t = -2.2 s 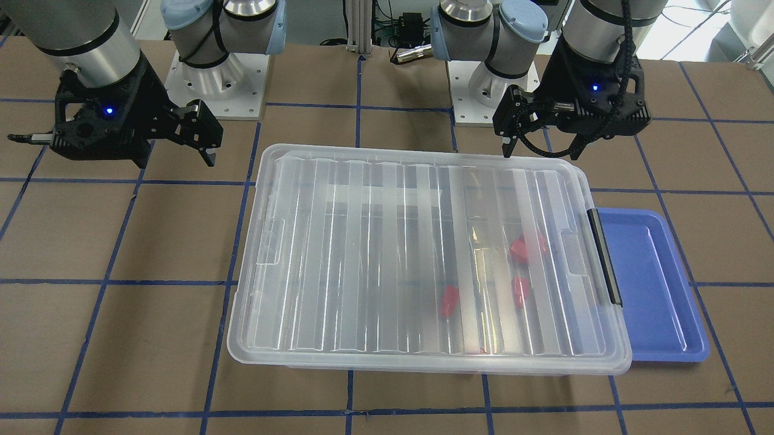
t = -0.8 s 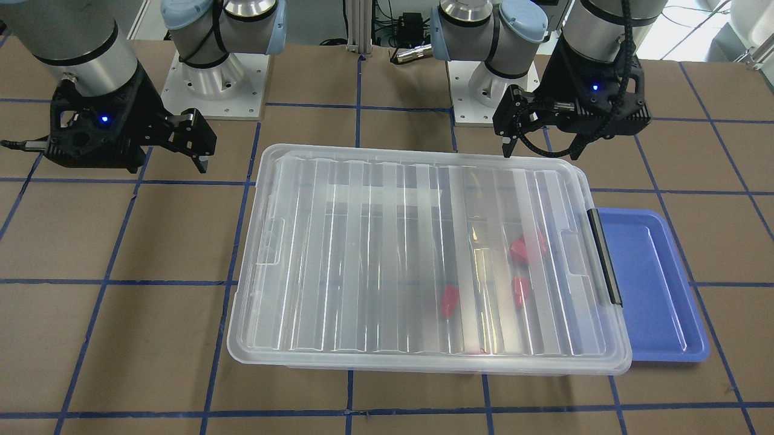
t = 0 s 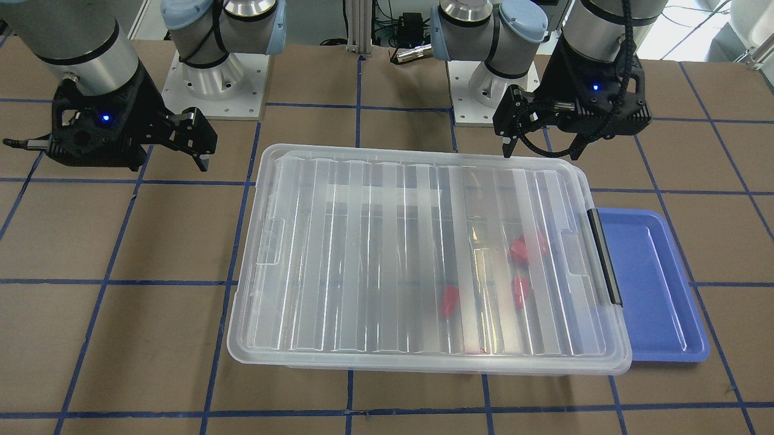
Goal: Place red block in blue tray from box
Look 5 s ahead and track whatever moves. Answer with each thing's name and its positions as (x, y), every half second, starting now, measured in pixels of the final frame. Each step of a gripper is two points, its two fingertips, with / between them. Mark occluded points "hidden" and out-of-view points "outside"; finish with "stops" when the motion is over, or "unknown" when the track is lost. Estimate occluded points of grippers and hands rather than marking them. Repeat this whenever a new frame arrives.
clear plastic box lid: (426, 256) (426, 256) (426, 256) (426, 256) (390, 255) (354, 253) (326, 253) (296, 252) stops
robot's left gripper: (568, 156)/(507, 154) (568, 156)/(508, 153) (568, 155)/(507, 153) (568, 156)/(508, 153) (568, 156)/(507, 153) (568, 156)/(507, 154) (570, 155)/(509, 152) (567, 177)/(508, 173) (562, 216)/(507, 208) (560, 249)/(509, 241) (553, 266)/(504, 257)
robot's right gripper: (204, 168)/(142, 167) (234, 208)/(176, 202) (265, 228)/(212, 226) (261, 244)/(209, 242) (231, 247)/(178, 244) (179, 250)/(123, 243) (146, 251)/(87, 244) (118, 251)/(58, 244) (113, 247)/(49, 241) (176, 215)/(111, 212) (219, 173)/(156, 170)

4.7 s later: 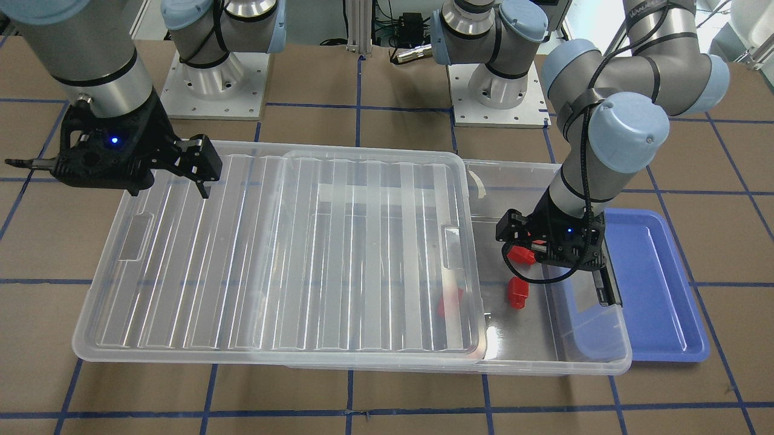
red block: (518, 291) (518, 291) (518, 291) (518, 291) (518, 291) (518, 291) (518, 291) (538, 269) (604, 249) (657, 258) (655, 279)
robot's left gripper: (556, 258)/(506, 250) (550, 267)/(503, 258) (543, 271)/(497, 263) (546, 279)/(502, 272) (543, 283)/(499, 277) (530, 286)/(490, 281) (520, 288)/(504, 286) (540, 266)/(522, 264) (605, 233)/(585, 229) (672, 252)/(654, 248) (653, 276)/(638, 272)
robot's right gripper: (203, 194)/(139, 191) (220, 172)/(157, 169) (219, 172)/(156, 169) (219, 170)/(156, 168) (218, 171)/(155, 168) (218, 170)/(154, 167) (217, 170)/(153, 167) (217, 170)/(153, 167) (216, 171)/(152, 168) (152, 182)/(85, 178) (91, 203)/(27, 200)

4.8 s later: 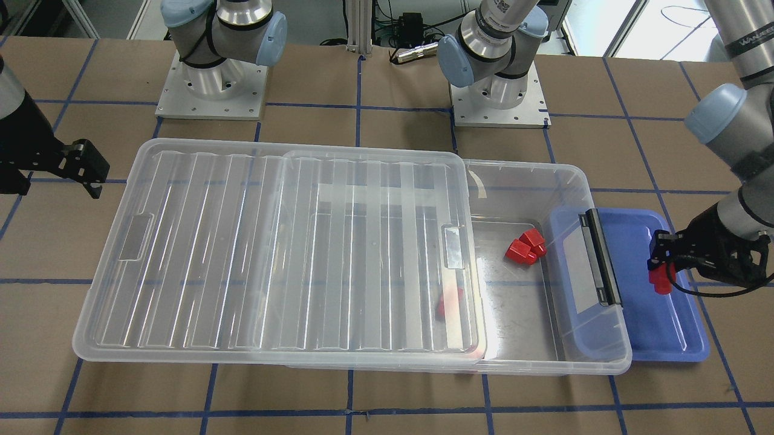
clear plastic box lid: (290, 251) (290, 251) (291, 251) (305, 251) (330, 252) (369, 253) (381, 253) (392, 254) stops
red block: (660, 278) (645, 282) (631, 286) stops
robot's left gripper: (664, 272)/(647, 268) (643, 280)/(628, 277) (665, 275)/(632, 269) (683, 239)/(634, 231) (584, 192)/(527, 189) (537, 175)/(478, 172) (556, 173)/(497, 170) (556, 170)/(497, 167) (559, 165)/(500, 165) (561, 163)/(501, 164) (563, 161)/(504, 161)
robot's right gripper: (96, 195)/(30, 191) (98, 210)/(38, 207) (110, 210)/(52, 207) (124, 211)/(69, 209) (158, 210)/(103, 211) (197, 210)/(143, 215) (231, 208)/(177, 216) (229, 202)/(173, 211) (208, 155)/(142, 160) (205, 168)/(137, 171) (204, 172)/(137, 175)

